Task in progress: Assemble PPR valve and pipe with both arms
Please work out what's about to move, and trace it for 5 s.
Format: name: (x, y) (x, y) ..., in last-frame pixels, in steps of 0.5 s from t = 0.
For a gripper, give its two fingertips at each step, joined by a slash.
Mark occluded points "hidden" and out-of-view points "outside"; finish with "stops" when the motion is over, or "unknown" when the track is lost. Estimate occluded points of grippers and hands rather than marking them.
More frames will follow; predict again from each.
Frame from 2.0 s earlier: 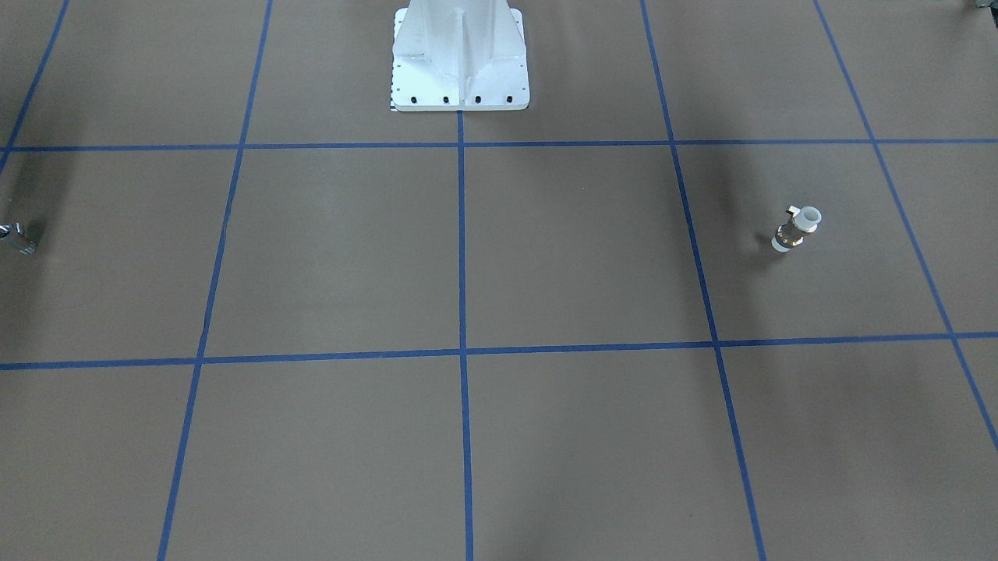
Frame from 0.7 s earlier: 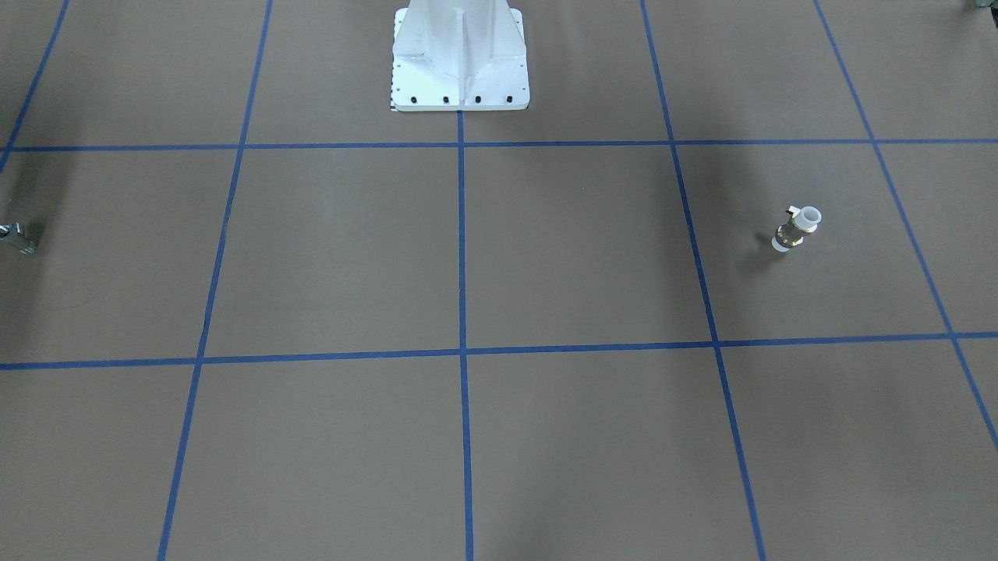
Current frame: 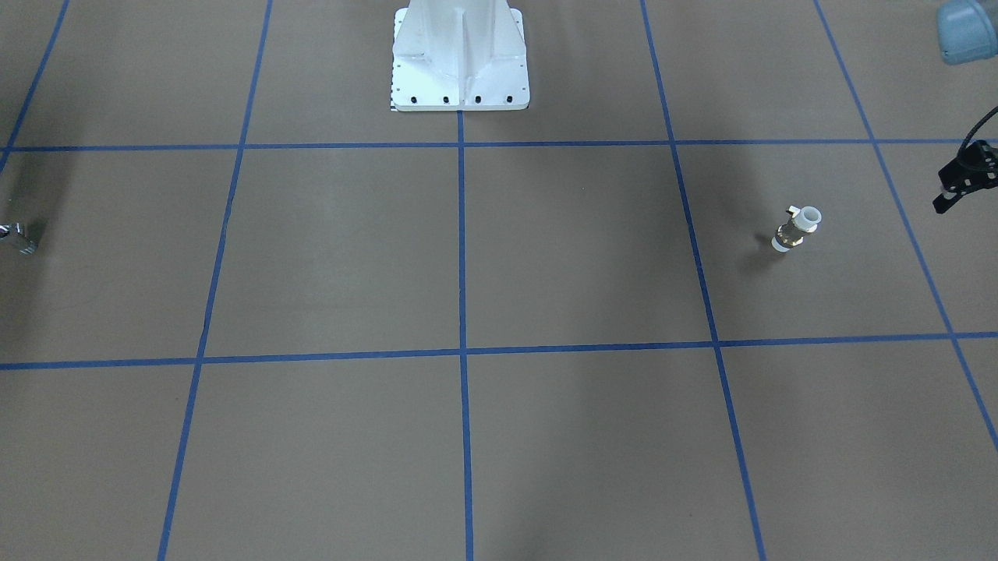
white and brass PPR valve: (795, 229) (795, 229) (795, 229) (795, 229) (795, 229) (795, 229) (795, 229) (795, 229) (795, 229) (789, 228) (771, 227)
robot's left gripper: outside/(944, 210) (912, 208)/(855, 207) (862, 209)/(808, 210) (845, 214)/(793, 214) (840, 220)/(787, 221) (832, 221)/(780, 222) (826, 222)/(776, 222) (822, 224)/(778, 224) (818, 225)/(781, 225) (812, 225)/(786, 225) (802, 219)/(776, 220)

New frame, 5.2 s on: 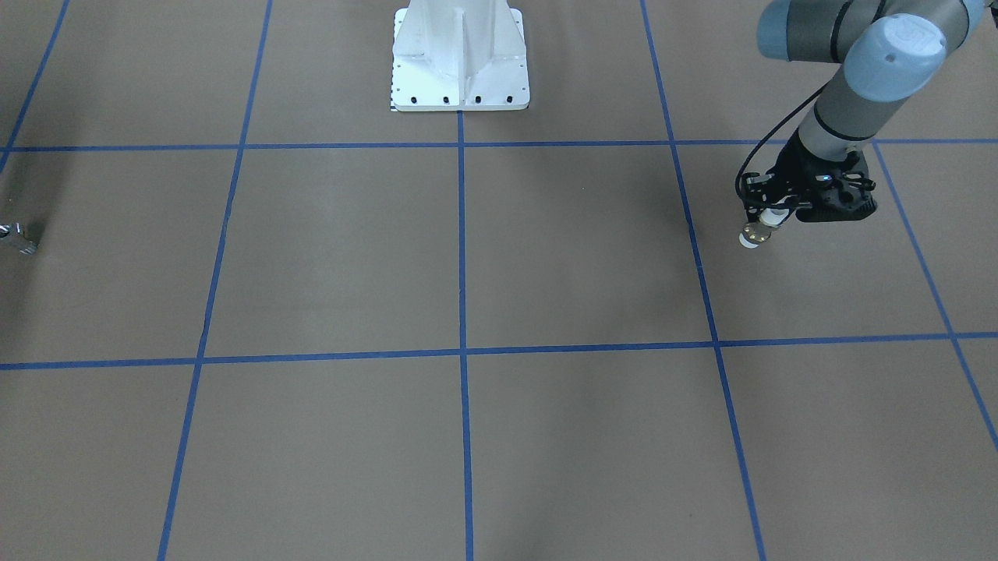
white and brass PPR valve: (763, 226) (634, 217) (513, 214) (465, 258) (463, 270) (462, 282) stops
robot's left gripper: (780, 219)/(754, 220) (664, 203)/(635, 204) (529, 203)/(500, 206) (482, 252)/(454, 254) (472, 271)/(445, 273) (478, 280)/(451, 282) (479, 285)/(452, 287) (479, 284)/(453, 285) (479, 283)/(452, 284) (491, 280)/(440, 281) (490, 274)/(431, 275)

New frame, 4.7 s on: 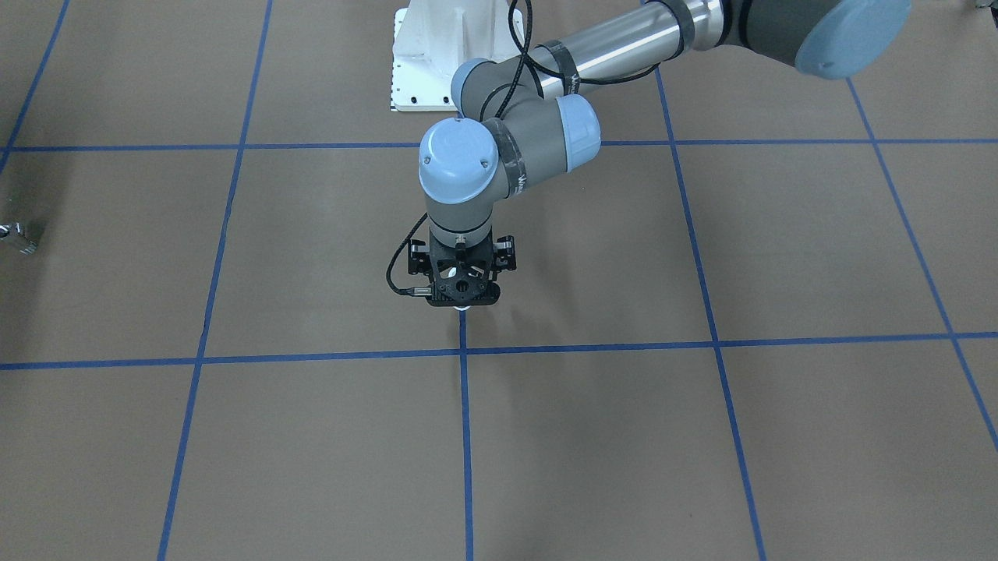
robot's left gripper: (492, 278)/(436, 279) (499, 264)/(435, 264) (610, 216)/(545, 210) (642, 207)/(576, 199) stops
robot's right gripper: outside outside outside outside outside (30, 227)/outside (51, 228)/outside (55, 229)/(2, 239) (59, 229)/(12, 239) (59, 231)/(22, 238) (58, 231)/(23, 238)

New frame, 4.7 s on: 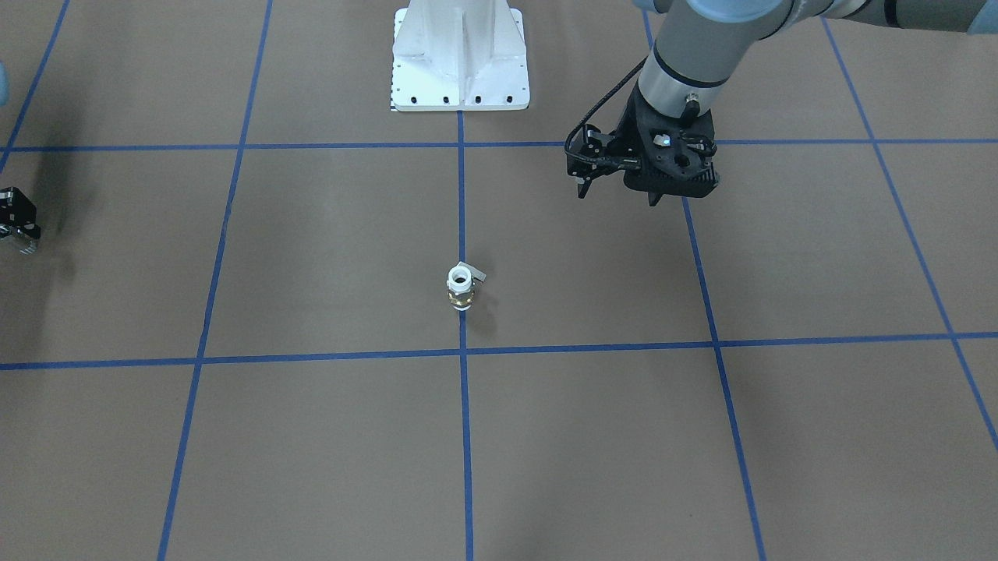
small chrome pipe fitting: (17, 238) (17, 238) (17, 238) (16, 238) (12, 235) (28, 231) (150, 221) (272, 211) (338, 206) hidden hidden
robot's left gripper: (648, 203)/(584, 195) (648, 204)/(584, 196) (648, 204)/(584, 197) (648, 204)/(584, 197) (648, 204)/(584, 197) (652, 206)/(588, 198) (708, 226)/(642, 213) (825, 240)/(757, 223) (873, 239)/(804, 221) stops
robot's right gripper: (58, 231)/(23, 238) (58, 231)/(24, 238) (54, 233)/(29, 238) (51, 234)/(32, 237) (50, 232)/(34, 235) (35, 229)/(18, 231) (99, 221)/(77, 223) (277, 198)/(255, 198) (415, 229)/(395, 229) (459, 245)/(440, 245) (473, 258)/(454, 258)

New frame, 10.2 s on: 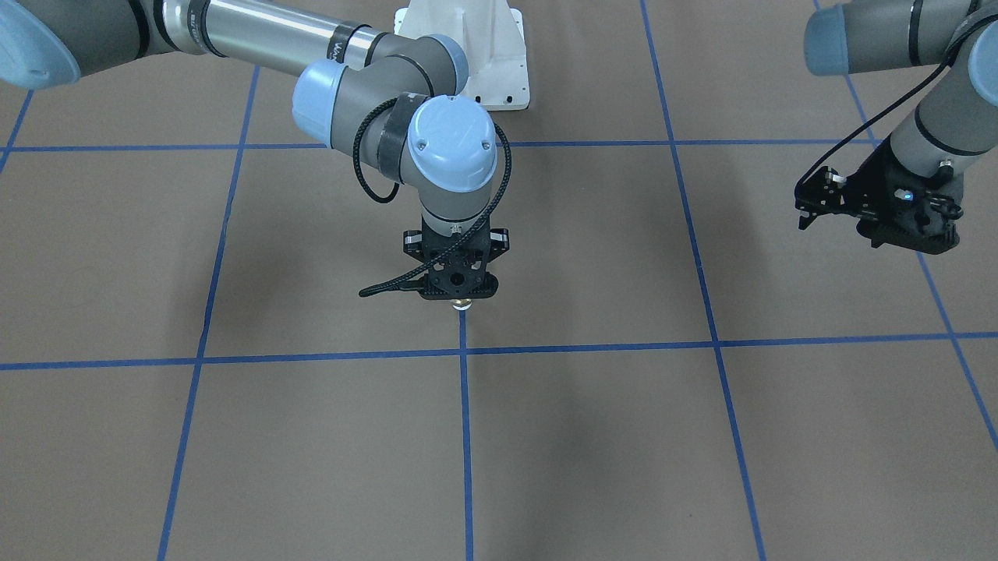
robot's left gripper: (873, 243)/(805, 226) (873, 243)/(805, 226) (872, 243)/(805, 226) (871, 243)/(804, 226) (871, 243)/(804, 226) (871, 243)/(804, 226) (871, 243)/(804, 226) (871, 243)/(804, 226) (881, 241)/(812, 224) outside/(945, 209) outside
robot's right gripper: (472, 267)/(455, 268) (472, 267)/(454, 268) (472, 267)/(454, 267) (473, 269)/(456, 269) (474, 269)/(455, 270) (479, 269)/(449, 270) (481, 269)/(449, 270) (497, 261)/(435, 263) (383, 232)/(307, 233) (95, 233)/(3, 247) outside

